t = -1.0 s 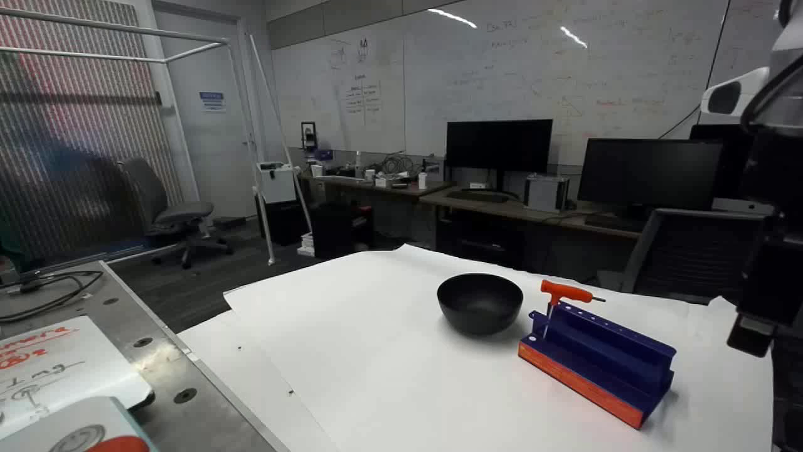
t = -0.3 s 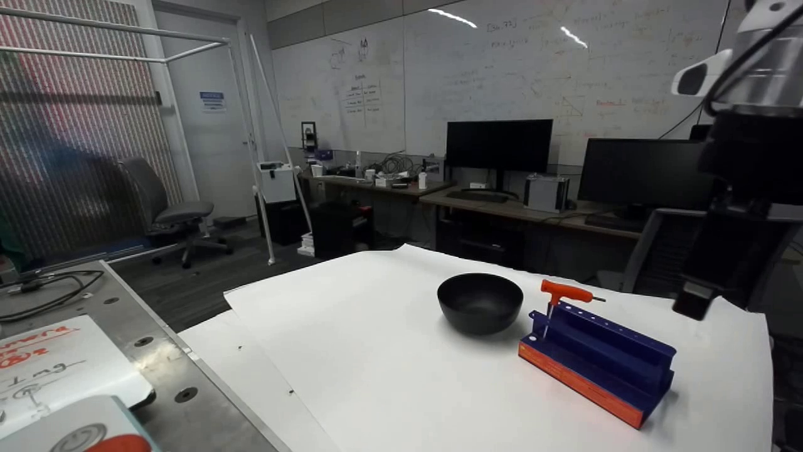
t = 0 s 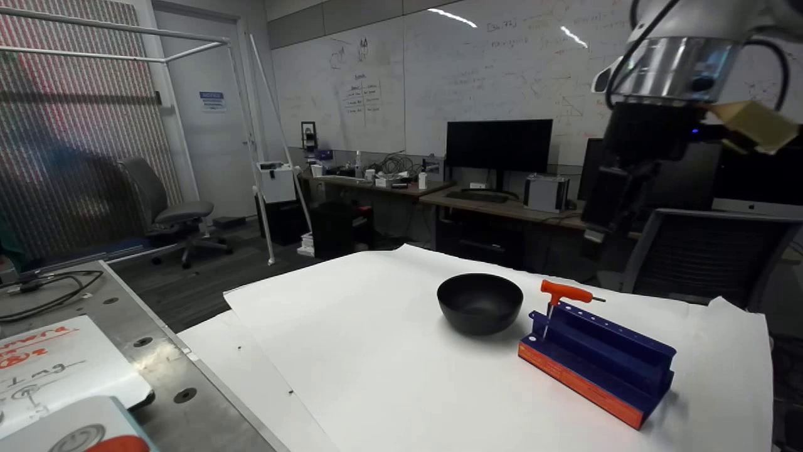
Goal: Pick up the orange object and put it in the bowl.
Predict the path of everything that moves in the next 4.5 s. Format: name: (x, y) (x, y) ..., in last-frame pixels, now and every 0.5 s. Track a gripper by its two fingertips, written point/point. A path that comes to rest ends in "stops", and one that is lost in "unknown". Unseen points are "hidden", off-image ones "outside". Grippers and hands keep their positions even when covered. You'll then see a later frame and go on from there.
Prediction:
orange T-handle hex key: (563, 296) (563, 296) (563, 296) (566, 269) (569, 242) (556, 242) (534, 261) (514, 284) (503, 306) (501, 315)
gripper: (614, 242)/(590, 260) (571, 267)/(546, 282) (557, 289)/(537, 302) (566, 291)/(561, 295) (573, 254)/(568, 258) (559, 188)/(551, 190) (533, 241)/(524, 244) (517, 282)/(509, 286) (493, 289)/(484, 293) (497, 296)/(466, 307)

